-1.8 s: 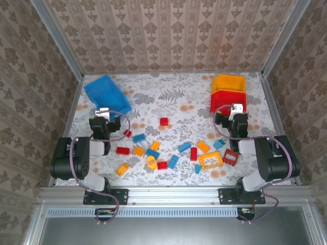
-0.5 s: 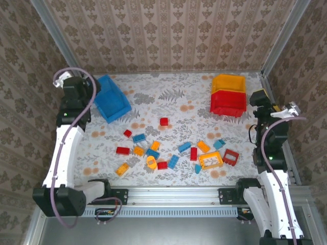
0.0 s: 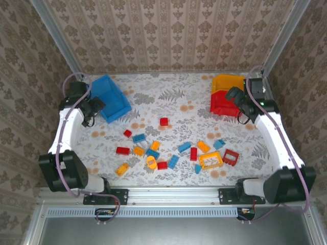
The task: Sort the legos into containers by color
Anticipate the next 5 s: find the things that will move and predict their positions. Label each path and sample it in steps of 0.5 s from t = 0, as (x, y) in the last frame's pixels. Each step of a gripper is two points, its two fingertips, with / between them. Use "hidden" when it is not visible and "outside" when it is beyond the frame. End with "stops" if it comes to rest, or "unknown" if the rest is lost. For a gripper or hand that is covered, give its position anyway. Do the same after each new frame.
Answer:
blue bin: (108, 99) (108, 99) (117, 97) (140, 97) (156, 99) (152, 101) (148, 101) (149, 100) stops
yellow bin: (228, 85) (228, 85) (228, 85) (228, 85) (228, 85) (210, 96) (190, 107) (181, 108) (180, 106) stops
red bin: (228, 103) (228, 103) (228, 103) (228, 103) (228, 103) (221, 109) (212, 112) (204, 108) (202, 105) stops
red square brick: (164, 121) (164, 121) (164, 121) (164, 121) (166, 125) (168, 128) stops
robot's left gripper: (89, 119)/(100, 107) (94, 114)/(101, 106) (105, 110)/(107, 108) (126, 107)/(129, 106) (141, 107)/(143, 107) (143, 112)/(145, 112) (130, 108)/(132, 108) (134, 106)/(137, 106) (135, 107)/(139, 107) (132, 102)/(141, 101) (136, 112)/(144, 111)
robot's right gripper: (232, 96)/(248, 108) (231, 106)/(238, 118) (234, 109)/(238, 121) (232, 107)/(236, 118) (231, 108)/(236, 118) (232, 111)/(235, 116) (221, 113)/(224, 113) (212, 103)/(213, 104) (208, 99)/(214, 100) (214, 90)/(222, 92) (213, 100)/(222, 103)

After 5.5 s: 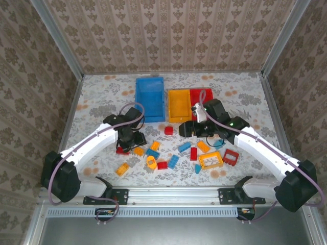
small orange brick: (138, 151) (138, 151) (138, 151) (141, 140) (148, 114) (151, 111) stops
robot's left gripper: (131, 149)/(142, 145) (137, 155)/(144, 146) (137, 158)/(140, 153) (142, 129)/(145, 127) (149, 109)/(152, 108) (149, 115)/(155, 113) (147, 114)/(155, 111) (141, 115)/(150, 112) (136, 129)/(145, 129) stops
robot's right gripper: (179, 131)/(190, 131) (173, 134)/(182, 133) (171, 134)/(180, 134) (174, 124)/(184, 123) (185, 109)/(195, 111) (203, 112)/(212, 117) (208, 120)/(217, 125) (200, 131)/(209, 135) (186, 136)/(194, 142) (181, 142)/(187, 149) (181, 143)/(184, 146)

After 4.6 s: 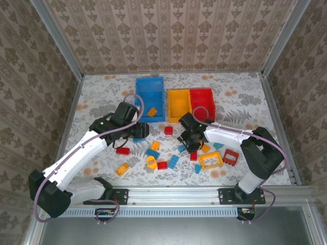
blue rectangular brick: (184, 147) (183, 143) (180, 122) (180, 107) (190, 105) (202, 105) (202, 107) (202, 109) (202, 110) (202, 110) hidden
robot's left gripper: (137, 130)/(146, 130) (138, 128)/(147, 128) (139, 124)/(149, 125) (139, 124)/(149, 124) (142, 123)/(151, 123) (148, 121)/(157, 121) (150, 122)/(158, 122) (131, 126)/(142, 125) (125, 131)/(136, 129) (126, 132)/(137, 130) (133, 123)/(143, 121)
robot's right gripper: (181, 143)/(186, 149) (181, 141)/(184, 144) (179, 107)/(182, 109) (178, 108)/(181, 109) (193, 95)/(197, 97) (200, 107)/(204, 109) (200, 106)/(208, 108) (165, 130)/(182, 130) (164, 132)/(176, 132) (167, 129)/(174, 130) (177, 109)/(184, 111)

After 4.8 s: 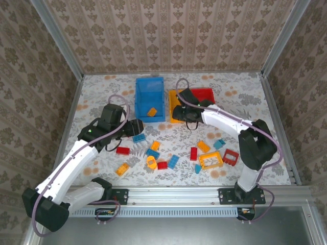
orange window frame piece: (211, 160) (211, 160) (211, 160) (211, 160) (211, 160) (211, 160) (211, 158) (196, 135) (165, 99) (151, 92) (152, 95)
robot's left gripper: (130, 127)/(141, 126) (135, 123)/(145, 121) (147, 124)/(157, 124) (198, 148)/(203, 155) (203, 154)/(207, 160) (203, 155)/(205, 159) (204, 156)/(204, 156) (199, 140)/(199, 140) (144, 103)/(144, 103) (147, 95)/(147, 95) (146, 100)/(146, 99)
robot's right gripper: (176, 115)/(183, 117) (177, 112)/(185, 113) (178, 103)/(187, 105) (223, 110)/(234, 114) (236, 119)/(247, 125) (234, 120)/(245, 126) (233, 120)/(243, 125) (230, 115)/(240, 120) (185, 104)/(195, 105) (177, 99)/(187, 100) (182, 100)/(192, 101)

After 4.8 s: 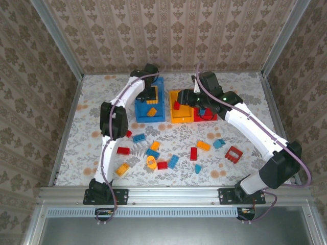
orange window frame piece: (152, 95) hidden hidden hidden hidden hidden hidden hidden hidden (158, 99) (158, 99)
red window frame piece: (234, 155) (234, 155) (234, 155) (234, 155) (234, 153) (234, 149) (233, 148) (233, 147) (214, 130) (184, 109) (181, 107)
robot's left gripper: (146, 100)/(146, 100) (149, 101)/(152, 101) (149, 101)/(158, 101) (159, 110)/(169, 111) (163, 114)/(172, 115) (166, 113)/(175, 114) (178, 120)/(186, 123) (180, 121)/(187, 124) (166, 111)/(174, 112) (143, 101)/(153, 101) (141, 104)/(150, 104)
robot's right gripper: (180, 98)/(190, 99) (191, 105)/(201, 108) (225, 127)/(233, 133) (235, 155)/(241, 160) (237, 155)/(240, 158) (237, 147)/(242, 152) (236, 152)/(242, 156) (238, 151)/(239, 152) (226, 127)/(228, 127) (187, 107)/(188, 107) (187, 107)/(188, 107)

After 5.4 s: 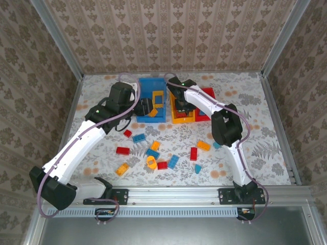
teal block: (219, 144) (219, 144) (219, 144) (219, 144) (216, 130) (213, 116) (207, 101) (201, 102) (197, 103) stops
robot's left gripper: (141, 104)/(150, 104) (141, 106)/(150, 105) (130, 124)/(141, 122) (141, 131)/(151, 128) (165, 120)/(175, 121) (166, 117)/(175, 117) (161, 106)/(170, 106) (157, 106)/(167, 105) (145, 110)/(156, 108) (126, 145)/(136, 142) (116, 172)/(133, 168)
robot's right gripper: (186, 110)/(189, 110) (182, 108)/(187, 107) (182, 112)/(192, 112) (215, 125)/(226, 132) (217, 138)/(224, 148) (217, 135)/(221, 139) (204, 95)/(208, 97) (195, 97)/(200, 99) (196, 95)/(203, 99) (171, 125)/(183, 122) (162, 148)/(172, 140)

